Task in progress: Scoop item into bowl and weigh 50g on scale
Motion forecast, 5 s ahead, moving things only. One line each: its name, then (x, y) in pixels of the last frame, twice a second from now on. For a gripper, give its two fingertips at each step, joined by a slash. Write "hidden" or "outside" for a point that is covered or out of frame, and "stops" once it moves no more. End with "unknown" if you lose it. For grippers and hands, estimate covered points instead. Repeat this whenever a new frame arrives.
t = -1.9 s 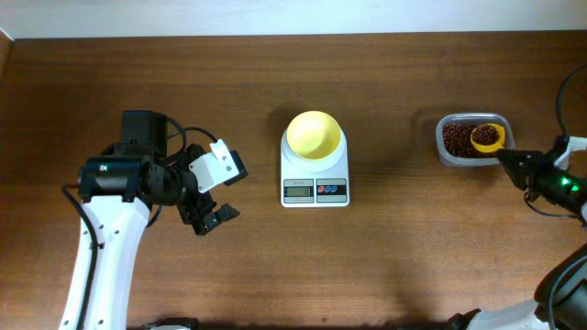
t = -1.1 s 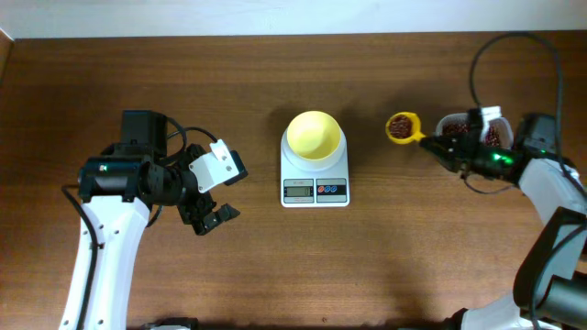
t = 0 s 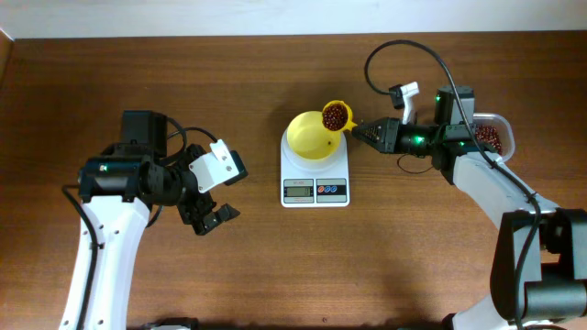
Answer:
yellow measuring scoop: (350, 123) (349, 122) (339, 125) (339, 124) (338, 124) (335, 126) (334, 126) (335, 125) (335, 129) stops
robot's right gripper: (353, 130)/(353, 130) (353, 129)/(353, 129) (344, 132)/(344, 132) (343, 131)/(343, 131) (343, 131)/(344, 131) (335, 134)/(335, 134) (338, 132)/(339, 132) (340, 130)/(340, 130) (341, 138)/(341, 138) stops

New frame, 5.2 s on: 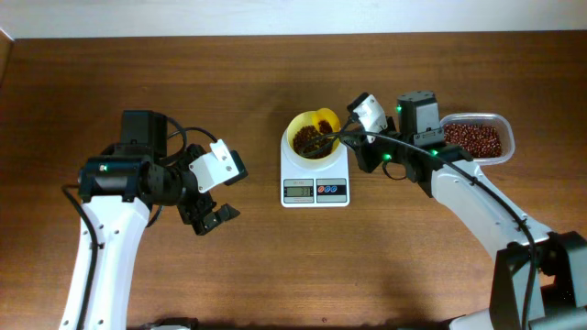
yellow measuring scoop: (336, 131) (333, 131) (333, 128) (349, 132) (402, 138) (455, 144) (477, 146) (478, 145) (474, 145) (466, 146) (477, 147)
robot's right gripper: (341, 138)/(341, 138) (341, 139)/(341, 138) (334, 136)/(334, 136) (334, 132)/(335, 132) (490, 133)/(490, 133) (459, 152)/(460, 152) (482, 151)/(482, 151) (493, 153)/(493, 153) (463, 155)/(463, 155) (458, 154)/(458, 154) (473, 154)/(473, 154)

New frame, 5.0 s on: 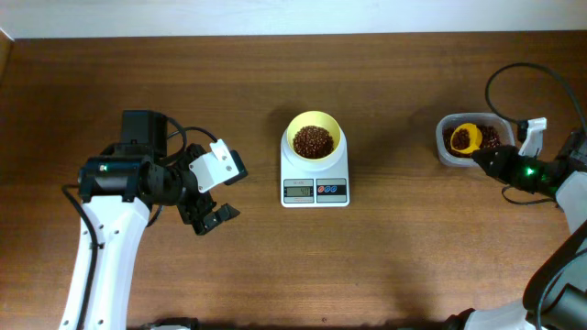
yellow measuring scoop: (477, 147) (479, 138) (409, 120) (354, 105) (338, 115) (338, 118) (339, 118) (340, 118) (343, 120) stops
robot's right gripper: (473, 154)/(473, 154) (477, 145)/(477, 145) (408, 128)/(408, 128) (359, 114)/(359, 114) (346, 122)/(346, 122) (345, 125)/(345, 125) (346, 127)/(346, 127) (347, 126)/(347, 126) (349, 128)/(349, 128) stops

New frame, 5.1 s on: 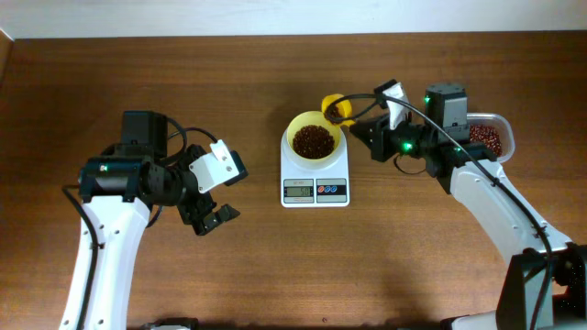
yellow measuring scoop: (347, 120) (370, 92) (412, 100) (454, 111) (483, 129) (422, 185) (419, 208) (428, 219) (434, 228) (430, 230) (424, 205)
robot's right gripper: (351, 127)/(351, 127) (364, 102)/(364, 102) (469, 119)/(469, 119) (502, 147)/(502, 147) (480, 125)/(481, 125) (418, 192)/(418, 192) (410, 211)/(411, 211) (427, 221)/(436, 233) (422, 216)/(443, 240) (418, 229)/(431, 268) (417, 204)/(426, 218)

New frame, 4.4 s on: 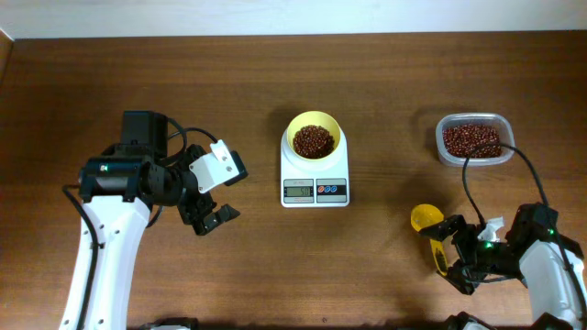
yellow measuring scoop: (431, 233) (424, 208) (419, 189) stops
robot's right gripper: (421, 232)/(437, 270) (419, 201)/(424, 223) (397, 198)/(421, 183) (383, 203)/(423, 177) (384, 197)/(426, 174) (388, 195)/(432, 173) (394, 213)/(439, 192) stops

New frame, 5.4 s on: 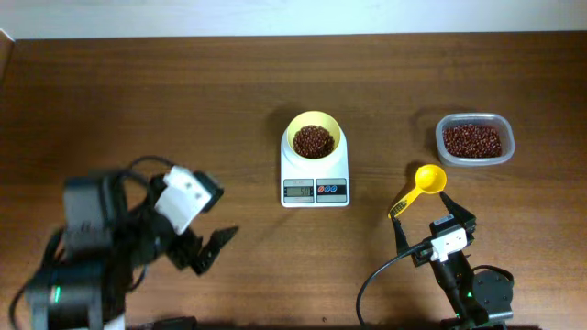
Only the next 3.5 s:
robot's left gripper: (201, 184)/(237, 224) (159, 265)/(218, 283) (172, 193)/(223, 207) (169, 198)/(217, 204) (156, 201)/(205, 201) stops
robot's right gripper: (393, 213)/(439, 193) (393, 213)/(439, 193) (393, 213)/(439, 193) (393, 213)/(439, 193) (393, 213)/(439, 193) (426, 199)/(476, 196) stops

